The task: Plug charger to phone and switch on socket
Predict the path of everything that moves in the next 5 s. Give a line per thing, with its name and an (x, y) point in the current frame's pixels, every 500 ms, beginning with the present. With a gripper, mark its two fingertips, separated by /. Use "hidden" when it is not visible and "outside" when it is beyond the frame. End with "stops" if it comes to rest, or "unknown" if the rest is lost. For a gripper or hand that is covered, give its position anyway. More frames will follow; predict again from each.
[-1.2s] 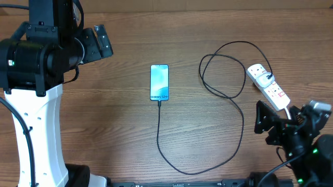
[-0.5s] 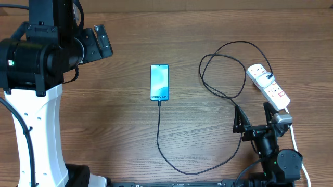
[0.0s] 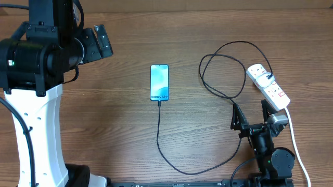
robot's left gripper: (71, 52)/(105, 42) (71, 52)/(105, 42) (71, 52)/(105, 42) (71, 52)/(105, 42) (71, 54)/(105, 43) (69, 69)/(103, 58) (71, 100)/(102, 90) (77, 105)/(108, 101) (84, 105)/(115, 105) (86, 105)/(118, 109) (83, 105)/(116, 110)

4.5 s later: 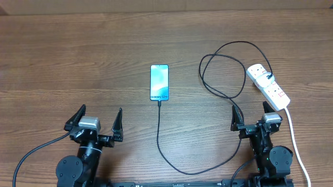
robot's left gripper: (86, 105)/(118, 109) (83, 105)/(116, 110) (81, 100)/(115, 104) (84, 102)/(115, 104) (80, 111)/(109, 107) (82, 111)/(110, 108) stops

